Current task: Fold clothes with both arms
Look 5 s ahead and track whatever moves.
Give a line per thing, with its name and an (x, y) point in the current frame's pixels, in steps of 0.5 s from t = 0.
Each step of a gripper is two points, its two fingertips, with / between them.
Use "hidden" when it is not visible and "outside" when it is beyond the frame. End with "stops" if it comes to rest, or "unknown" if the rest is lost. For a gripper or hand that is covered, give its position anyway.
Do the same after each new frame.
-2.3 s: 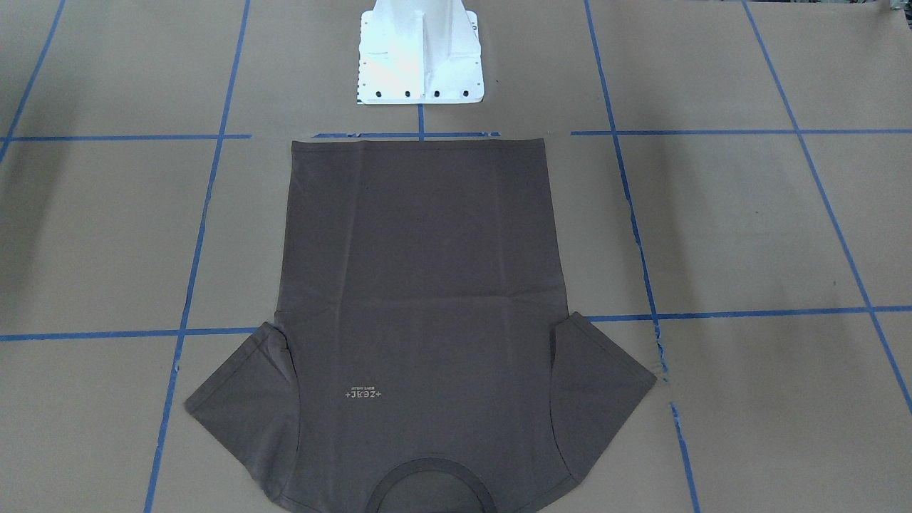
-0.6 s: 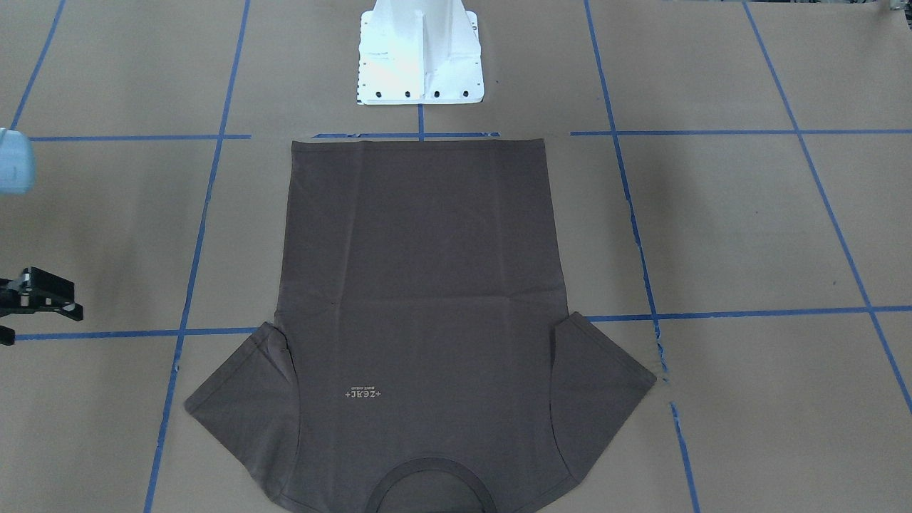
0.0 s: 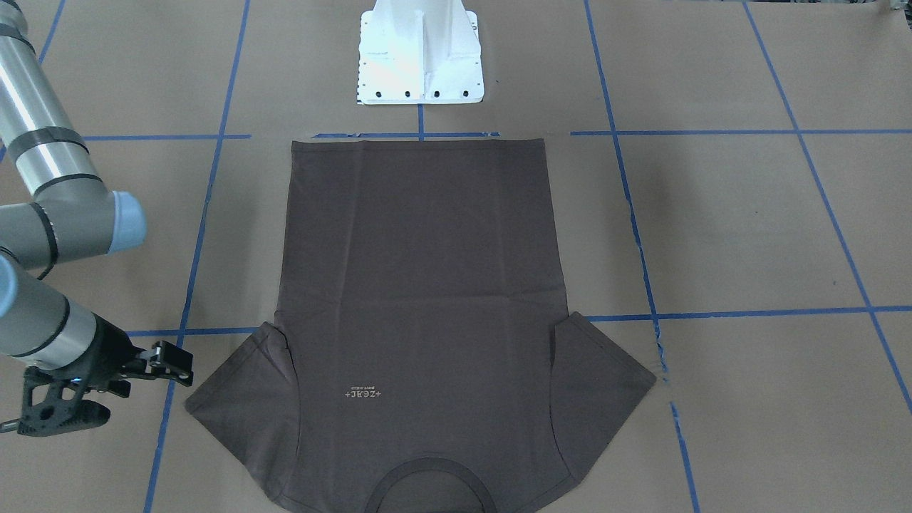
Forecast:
robot's left gripper: outside outside outside outside outside outside outside outside outside outside (838, 318)/(785, 315)
robot's right gripper: (188, 379)/(130, 390) (223, 399)/(167, 405) (219, 400)/(166, 404) (214, 401)/(167, 404) (207, 402)/(184, 404) (204, 405)/(204, 405) (248, 401)/(247, 401) (352, 379)/(351, 379) (387, 372)/(374, 376) (396, 366)/(349, 377) (325, 340)/(266, 343)

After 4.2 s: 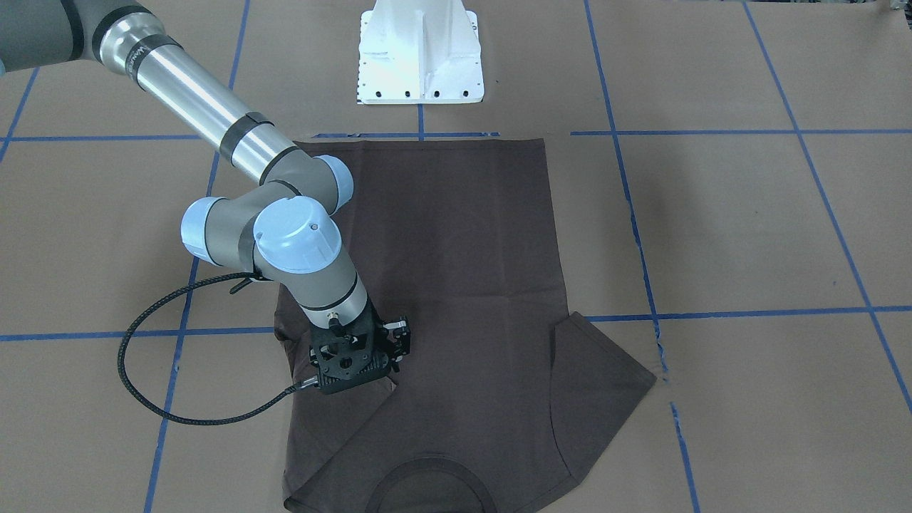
robot's left gripper: outside outside/(863, 296) (769, 331)/(720, 333) (697, 362)/(647, 368) (670, 363)/(622, 367) (664, 368)/(617, 373) (668, 372)/(623, 378) (667, 376)/(623, 381) (662, 380)/(624, 385) (650, 384)/(629, 387) (628, 391)/(626, 391)
robot's right gripper: (395, 368)/(362, 379) (375, 357)/(318, 364) (275, 323)/(215, 327) (224, 304)/(165, 311) (224, 302)/(166, 310) (228, 302)/(169, 310) stops

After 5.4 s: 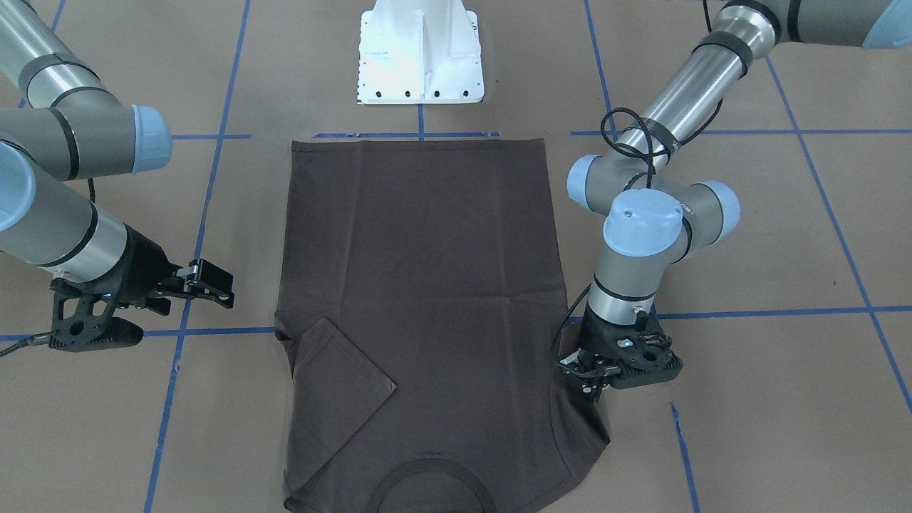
robot's left gripper: (590, 399)/(589, 400) (516, 395)/(515, 395) (497, 386)/(495, 387) (483, 381)/(481, 382) (486, 369)/(450, 374) (504, 324)/(452, 325) (569, 253)/(516, 247) (577, 236)/(524, 228) stops
robot's right gripper: (230, 302)/(172, 309) (230, 302)/(172, 309) (230, 302)/(172, 310) (229, 303)/(170, 310) (229, 302)/(171, 309) (246, 264)/(190, 268) (296, 182)/(251, 181) (318, 154)/(277, 151) (313, 151)/(272, 147) (315, 146)/(280, 144) (303, 147)/(295, 146)

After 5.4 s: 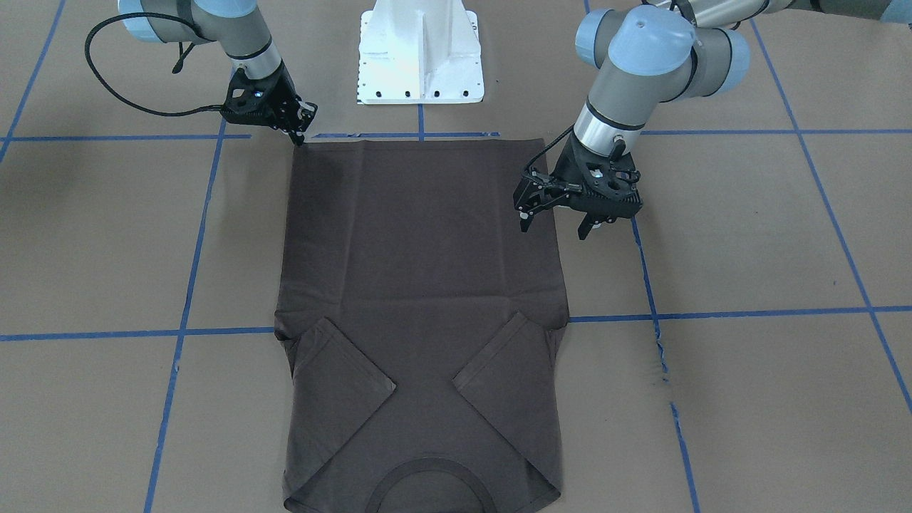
dark brown T-shirt: (423, 331) (423, 330) (423, 330) (423, 329) (423, 329) (423, 329) (423, 329) (423, 329) (427, 327) (428, 324) (426, 310)
robot's left gripper: (578, 238)/(525, 230) (595, 204)/(547, 203) (566, 140)/(527, 147) (555, 139)/(520, 150) (559, 140)/(524, 152) (553, 144)/(522, 155) (550, 145)/(522, 155) (545, 147)/(525, 153) (539, 148)/(529, 152) (533, 144)/(532, 145) (524, 106)/(523, 107)
robot's right gripper: (301, 143)/(300, 143) (304, 133)/(303, 133) (304, 129)/(303, 130) (305, 127)/(305, 127) (306, 127)/(305, 127) (306, 128)/(305, 128) (305, 129)/(304, 129) (304, 129)/(303, 130) (303, 130)/(302, 130) (304, 129)/(303, 129) (295, 88)/(294, 88)

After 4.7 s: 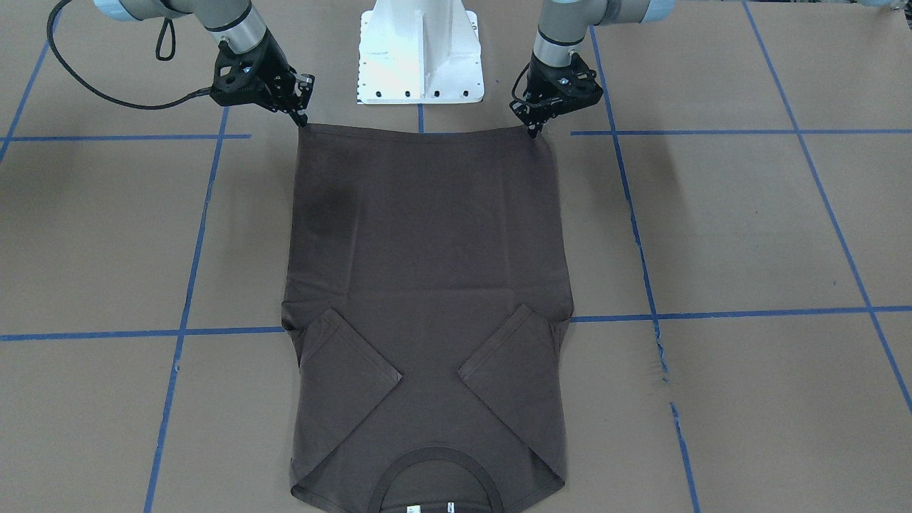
dark brown T-shirt: (428, 323) (425, 303) (421, 283) (419, 271) (419, 297) (421, 315) (424, 324) (424, 328) stops
robot's left gripper: (533, 136)/(532, 137) (516, 83)/(515, 84) (517, 66)/(516, 66) (524, 125)/(522, 125) (564, 230)/(562, 231) (575, 304)/(573, 305) (578, 356)/(576, 357) (581, 364)/(580, 365) (576, 366)/(573, 367) (587, 360)/(550, 365) (584, 347)/(531, 352)
robot's right gripper: (304, 123)/(303, 123) (289, 64)/(288, 64) (287, 61)/(286, 61) (294, 155)/(293, 156) (261, 264)/(260, 264) (268, 330)/(267, 330) (267, 359)/(266, 359) (259, 382)/(258, 382) (264, 394)/(263, 394) (273, 393)/(256, 393) (285, 336)/(235, 337)

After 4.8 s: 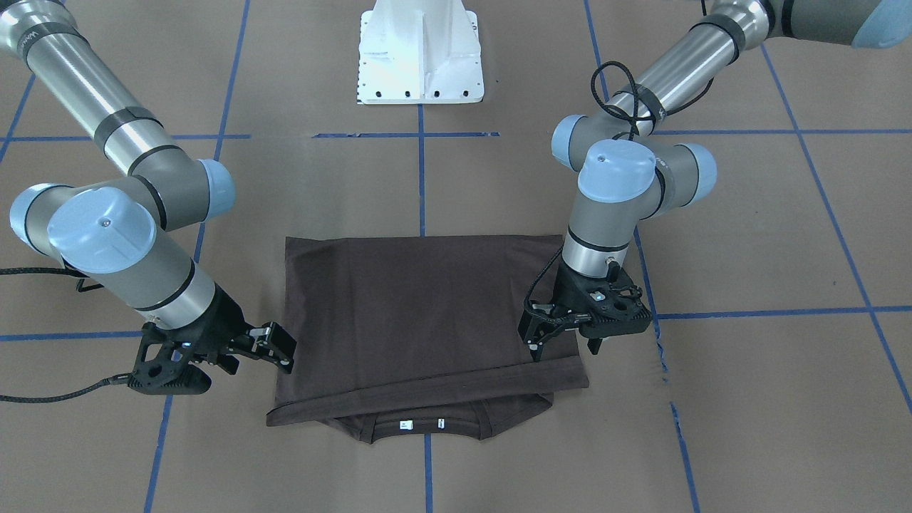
dark brown T-shirt: (423, 332) (423, 332) (423, 332) (423, 331) (407, 307) (358, 239) (325, 194) stops
robot's left gripper: (589, 353)/(536, 359) (579, 341)/(526, 345) (579, 338)/(525, 341) (578, 337)/(525, 341) (577, 337)/(523, 340) (575, 336)/(521, 338) (568, 327)/(514, 328) (531, 245)/(486, 251) (482, 171)/(447, 186) (481, 167)/(449, 183) (473, 176)/(460, 183)
robot's right gripper: (288, 369)/(238, 370) (288, 288)/(242, 288) (314, 255)/(271, 257) (312, 250)/(296, 251) (295, 230)/(294, 230) (269, 126)/(267, 126) (274, 78)/(266, 81) (277, 109)/(241, 121) (264, 138)/(220, 152) (267, 146)/(223, 160) (266, 147)/(222, 160)

